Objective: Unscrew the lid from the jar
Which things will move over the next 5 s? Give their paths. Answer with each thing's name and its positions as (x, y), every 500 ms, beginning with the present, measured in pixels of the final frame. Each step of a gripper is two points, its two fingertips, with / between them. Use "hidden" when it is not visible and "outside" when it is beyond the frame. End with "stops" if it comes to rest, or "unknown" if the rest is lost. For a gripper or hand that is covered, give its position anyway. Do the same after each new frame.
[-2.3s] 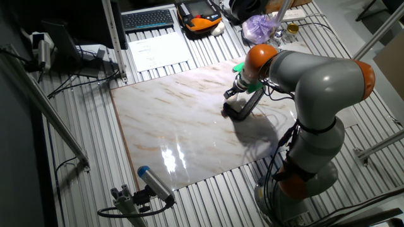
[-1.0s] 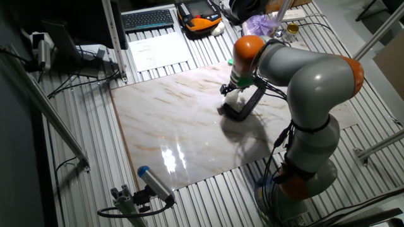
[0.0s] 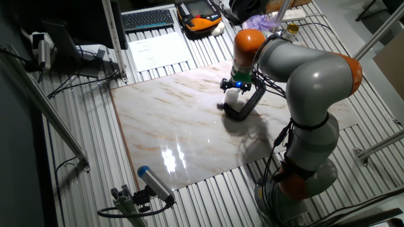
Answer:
gripper: (224, 91)/(240, 93) (225, 90)/(240, 94) (226, 91)/(238, 96) (227, 90)/(238, 96) (227, 88)/(238, 97) (227, 87)/(238, 98) (229, 86)/(237, 99) stops

